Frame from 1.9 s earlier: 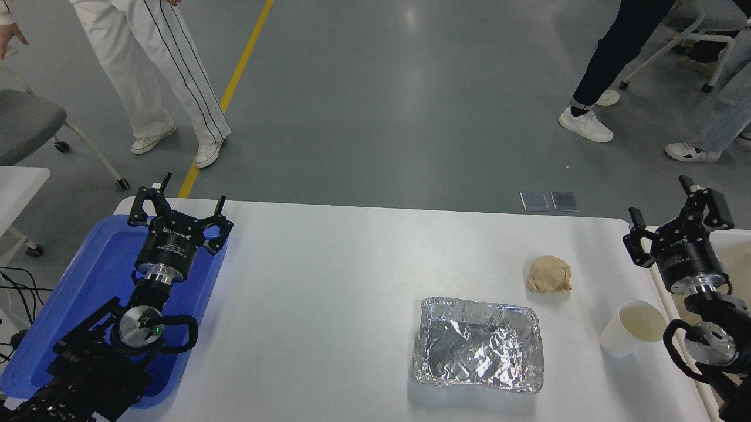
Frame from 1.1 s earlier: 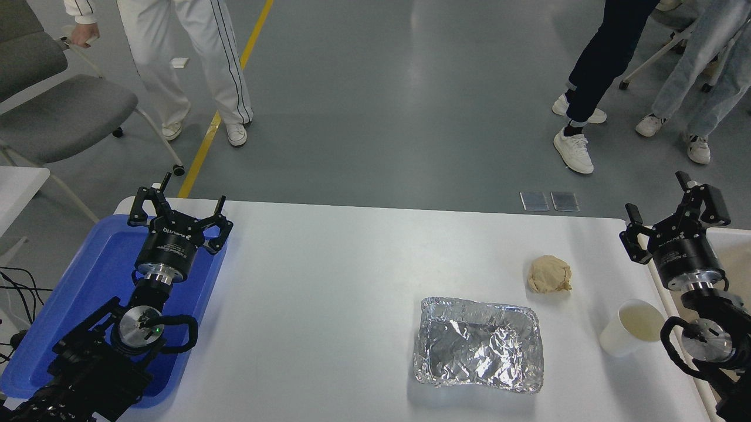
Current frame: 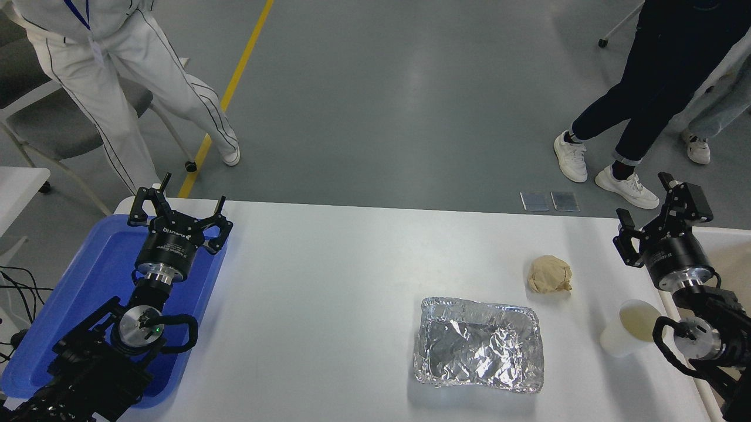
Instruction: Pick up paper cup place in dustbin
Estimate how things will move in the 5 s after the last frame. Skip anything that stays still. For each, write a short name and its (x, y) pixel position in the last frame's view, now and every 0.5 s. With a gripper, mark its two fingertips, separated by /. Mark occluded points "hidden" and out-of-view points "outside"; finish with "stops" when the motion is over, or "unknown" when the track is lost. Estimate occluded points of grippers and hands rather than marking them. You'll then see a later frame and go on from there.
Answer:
robot's right gripper: (662, 174)/(623, 207) (647, 175)/(627, 214) (616, 193)/(622, 233) (586, 184)/(612, 219) (586, 202)/(634, 223) (601, 233)/(659, 225) (612, 231)/(672, 221) (621, 250)/(683, 247) (630, 275)/(689, 278) (632, 289)/(687, 291) (634, 309)/(686, 312)

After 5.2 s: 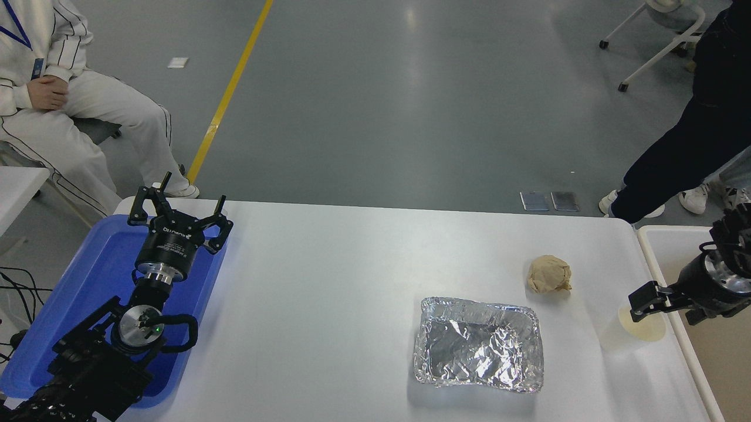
white paper cup: (631, 327) (631, 327) (635, 327) (640, 333) (658, 284) (680, 202) (700, 186) (724, 177) hidden hidden hidden
robot's right gripper: (636, 314)/(688, 317) (636, 325)/(667, 326) (660, 325)/(660, 325) (666, 333)/(666, 333) (687, 285)/(687, 285) (711, 203)/(711, 203) (740, 175)/(740, 175) outside outside outside outside

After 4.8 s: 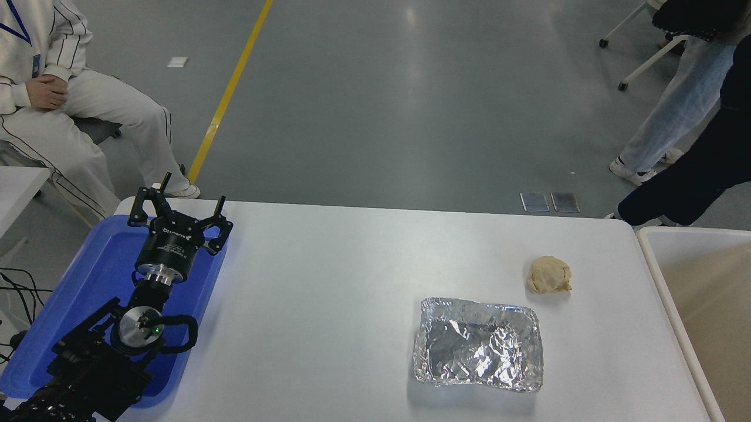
robot's right gripper: outside outside outside outside outside outside outside outside outside (730, 279)/outside (670, 208)/(743, 213)

